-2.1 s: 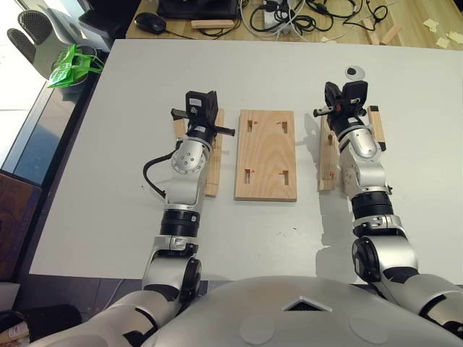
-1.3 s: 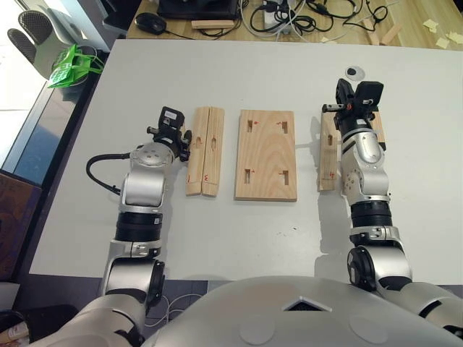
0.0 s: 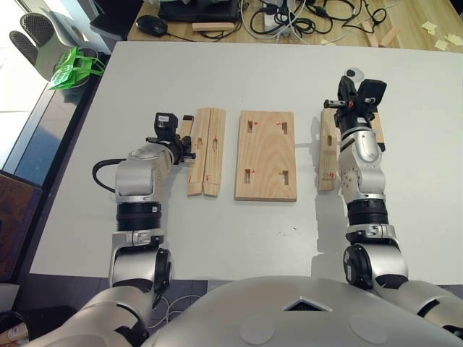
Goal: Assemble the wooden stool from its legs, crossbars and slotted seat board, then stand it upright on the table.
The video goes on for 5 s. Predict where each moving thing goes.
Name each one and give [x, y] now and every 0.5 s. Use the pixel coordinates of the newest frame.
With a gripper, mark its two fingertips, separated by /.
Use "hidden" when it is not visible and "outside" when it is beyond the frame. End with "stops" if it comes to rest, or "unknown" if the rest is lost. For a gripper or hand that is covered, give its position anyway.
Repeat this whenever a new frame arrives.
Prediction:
wooden crossbar with black ends: [184, 134] [187, 100] [213, 58] [245, 58] [238, 53] [254, 61] [282, 67] [292, 65] [326, 76] [382, 99] hidden
left gripper: [174, 136]/[189, 137] [178, 104]/[193, 106] [202, 60]/[220, 67] [235, 59]/[251, 70] [229, 56]/[245, 66] [245, 61]/[261, 73] [273, 63]/[286, 79] [283, 59]/[296, 77] [239, 58]/[258, 70] [162, 62]/[194, 63] [129, 71]/[165, 68]
right gripper: [342, 76]/[347, 77] [324, 61]/[331, 62] [282, 38]/[292, 37] [262, 36]/[270, 34] [264, 44]/[270, 46] [259, 39]/[266, 41] [265, 37]/[277, 41] [278, 34]/[285, 38] [318, 47]/[323, 52] [380, 76]/[385, 82] [396, 90]/[401, 95]

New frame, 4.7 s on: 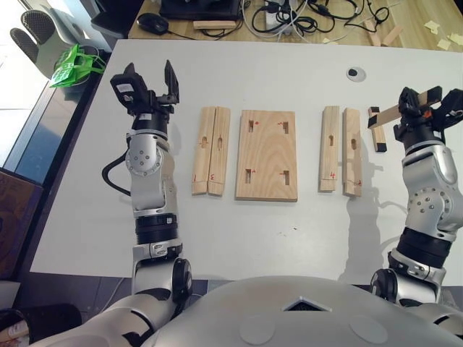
wooden crossbar with black ends: [404, 108] hidden hidden hidden [375, 131] [373, 129] [370, 128] [367, 126] [369, 125] [371, 125] [378, 133]
left gripper: [132, 63]/[168, 60] [127, 77]/[163, 73] [123, 91]/[159, 86] [122, 96]/[157, 91] stops
right gripper: [405, 87]/[410, 94] [389, 91]/[396, 95] [374, 95]/[381, 97] [369, 103]/[377, 104] [372, 111]/[381, 112] [370, 112]/[381, 113] [363, 106]/[378, 107] [356, 100]/[374, 101] [362, 87]/[383, 91] [367, 73]/[391, 80] [367, 84]/[388, 89]

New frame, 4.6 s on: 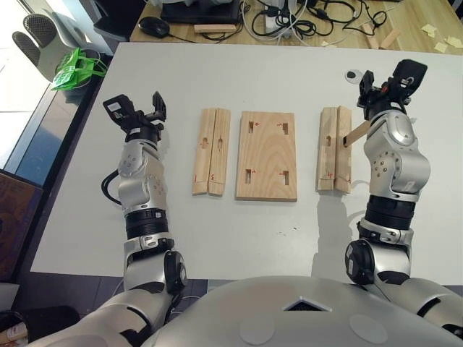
wooden crossbar with black ends: [371, 125] [379, 135] [387, 144] [391, 149] [391, 149] [393, 133] [396, 111] [396, 87] [389, 53] [377, 40] [364, 32]
wooden leg marked 2: [344, 150] [352, 149] [361, 148] [364, 148] [363, 148] [363, 129] [364, 106] [362, 87] [355, 78] [342, 70] [329, 62]
left gripper: [122, 95]/[157, 92] [123, 95]/[158, 92] [125, 95]/[159, 92] [125, 95]/[159, 91] [125, 94]/[159, 90] [125, 93]/[159, 89] [125, 92]/[159, 88] [133, 84]/[168, 79] [177, 43]/[216, 38] [208, 31]/[244, 27] [236, 26]/[267, 24]
right gripper: [368, 71]/[393, 78] [367, 87]/[387, 92] [366, 103]/[381, 106] [363, 111]/[376, 113] [359, 113]/[373, 115] [362, 94]/[376, 96] [367, 69]/[381, 72] [366, 48]/[379, 50] [341, 42]/[353, 41] [323, 44]/[334, 38] [306, 48]/[317, 37]

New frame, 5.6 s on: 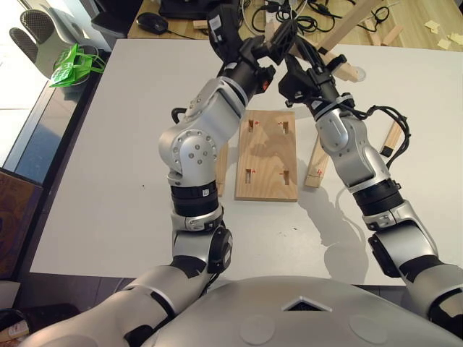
wooden crossbar with black ends: [349, 22] [343, 25] [338, 27] [333, 30] [334, 31] [330, 29] [303, 14] [289, 11] [287, 13] [273, 21] [250, 75]
wooden leg marked 1: hidden hidden hidden hidden hidden hidden [203, 150] [203, 150] [203, 150] [194, 148] [192, 147]
wooden leg marked 3: [218, 151] [218, 151] [218, 151] [218, 151] [218, 151] [218, 151] [218, 151] [218, 151] [218, 151] [209, 149] [206, 148]
wooden leg marked 2: [313, 52] [308, 58] [303, 63] [299, 69] [297, 67] [289, 60] [261, 36] [246, 29] [246, 32] [236, 37] [209, 76]
slotted wooden seat board: [266, 155] [266, 155] [266, 155] [266, 155] [266, 155] [266, 155] [266, 155] [266, 155] [261, 149] [252, 133] [250, 129]
left gripper: [269, 20]/[294, 20] [260, 25]/[282, 19] [251, 29]/[271, 18] [242, 34]/[259, 17] [245, 34]/[261, 20] [243, 30]/[259, 19] [219, 9]/[239, 5] [207, 0]/[229, 0] [206, 0]/[228, 0] [196, 0]/[216, 0] [174, 28]/[194, 25]
right gripper: [287, 54]/[296, 35] [278, 55]/[287, 37] [270, 57]/[278, 38] [262, 59]/[269, 39] [262, 58]/[270, 39] [263, 68]/[270, 54] [270, 120]/[269, 130] [307, 197]/[305, 205] [291, 197]/[290, 201] [263, 178]/[263, 182] [301, 168]/[300, 170]

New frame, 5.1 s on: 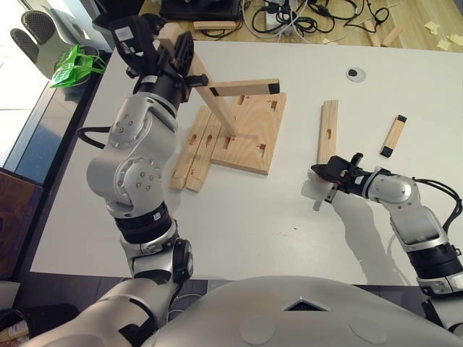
wooden crossbar with black ends: [245, 87] [246, 100] [241, 107] [240, 107] [238, 108] [237, 109] [241, 122] [254, 116] stops
wooden leg marked 2: [203, 85] [203, 93] [199, 98] [197, 99] [196, 101] [194, 102] [200, 111] [216, 106] [216, 104] [213, 104] [211, 103]
slotted wooden seat board: [250, 129] [250, 129] [249, 130] [249, 130] [248, 131] [248, 131] [248, 134] [259, 126] [261, 123] stops
left gripper: [169, 35]/[189, 31] [172, 43]/[192, 41] [168, 48]/[188, 46] [166, 49]/[186, 48] [164, 51]/[184, 50] [162, 52]/[182, 51] [174, 67]/[194, 67] [190, 66]/[211, 64] [192, 60]/[219, 60] [169, 83]/[201, 88] [132, 124]/[167, 137]

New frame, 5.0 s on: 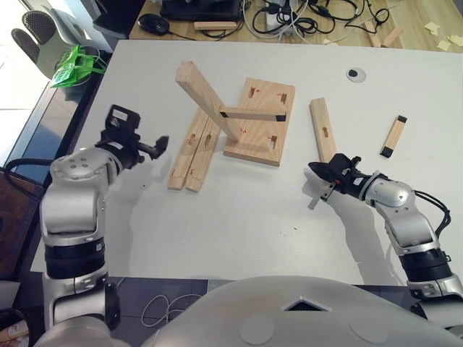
wooden leg marked 1: [189, 147] [189, 147] [189, 147] [189, 146] [184, 136] [177, 124] [61, 7] hidden hidden hidden hidden
left gripper: [132, 124]/[167, 137] [153, 163]/[182, 178] [158, 164]/[185, 177] [170, 166]/[195, 175] [167, 157]/[190, 163] [161, 145]/[182, 149] [56, 33]/[85, 30] outside [235, 0]/[269, 0] [240, 0]/[272, 0] [246, 0]/[275, 0]
right gripper: [309, 163]/[308, 166] [300, 176]/[300, 179] [298, 176]/[297, 179] [297, 170]/[297, 172] [319, 140]/[322, 141] [347, 103]/[353, 104] [443, 0]/[456, 0] outside outside outside outside

